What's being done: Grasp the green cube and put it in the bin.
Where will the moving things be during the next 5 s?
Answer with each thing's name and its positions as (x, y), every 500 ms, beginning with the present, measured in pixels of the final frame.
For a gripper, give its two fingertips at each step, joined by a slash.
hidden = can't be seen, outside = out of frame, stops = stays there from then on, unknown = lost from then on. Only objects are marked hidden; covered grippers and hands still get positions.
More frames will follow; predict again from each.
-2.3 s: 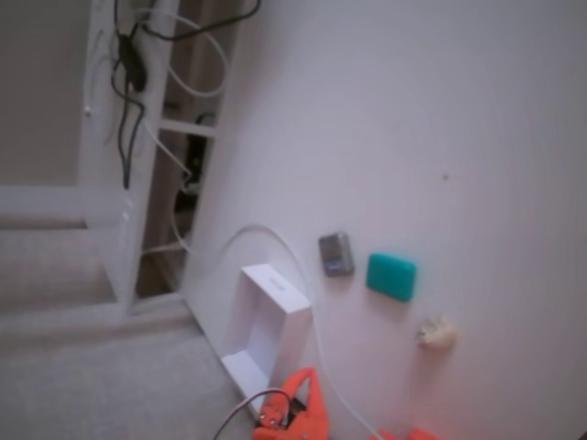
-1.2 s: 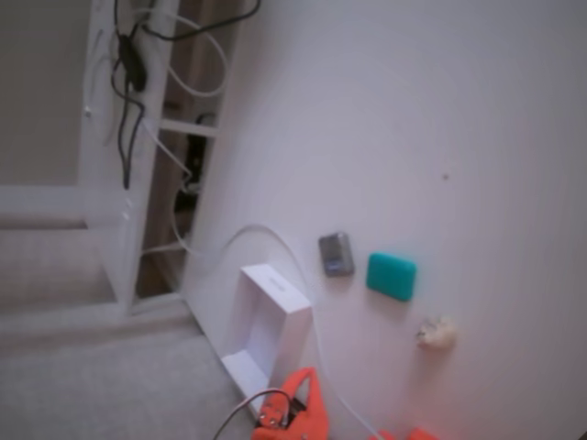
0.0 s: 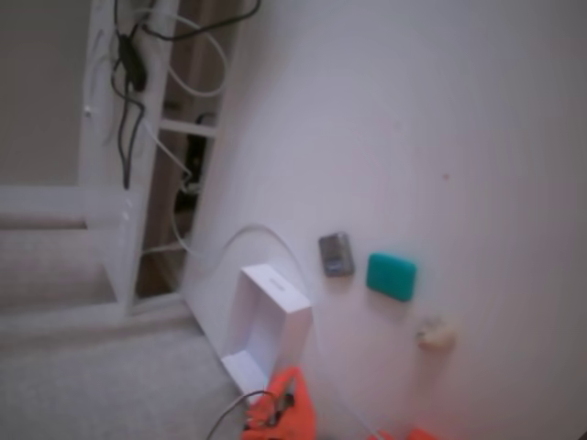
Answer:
orange robot gripper: (293, 368)/(298, 368) (116, 375)/(190, 378) (29, 336)/(131, 354) (248, 255)/(302, 322) (334, 229)/(372, 304) (378, 221)/(408, 300) (376, 234)/(407, 307) (379, 237)/(409, 310) (381, 241)/(412, 312) (384, 237)/(411, 299) (388, 238)/(410, 288)

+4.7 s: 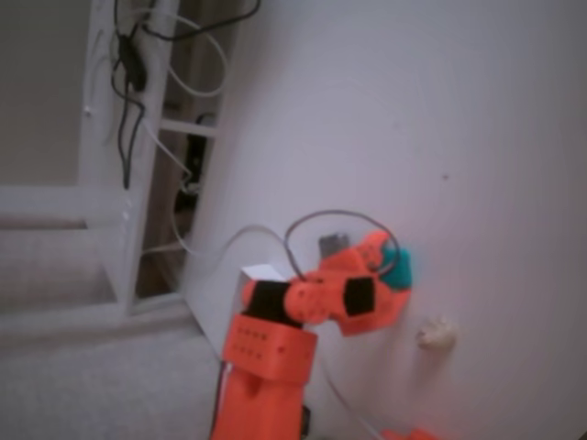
green rectangular block: (389, 267) (393, 267) (389, 242) (314, 233) (239, 256) (211, 292) (226, 311) (257, 314) (267, 307) (271, 297) (271, 297)
orange robot gripper: (385, 234)/(410, 291) (390, 241)/(410, 286) (381, 215)/(407, 258) (295, 221)/(306, 238) (216, 255)/(223, 262) (185, 297)/(196, 300) (187, 319)/(211, 318) (192, 323)/(242, 320) (194, 332)/(249, 322) (195, 342)/(251, 325) (197, 374)/(252, 365)

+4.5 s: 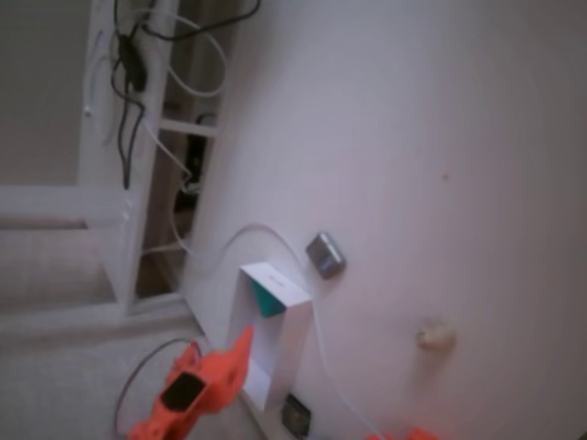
orange robot gripper: (195, 342)/(251, 325) (197, 374)/(252, 365) (199, 407)/(253, 404) (263, 397)/(278, 397) (299, 381)/(304, 382) (304, 377)/(309, 378) stops

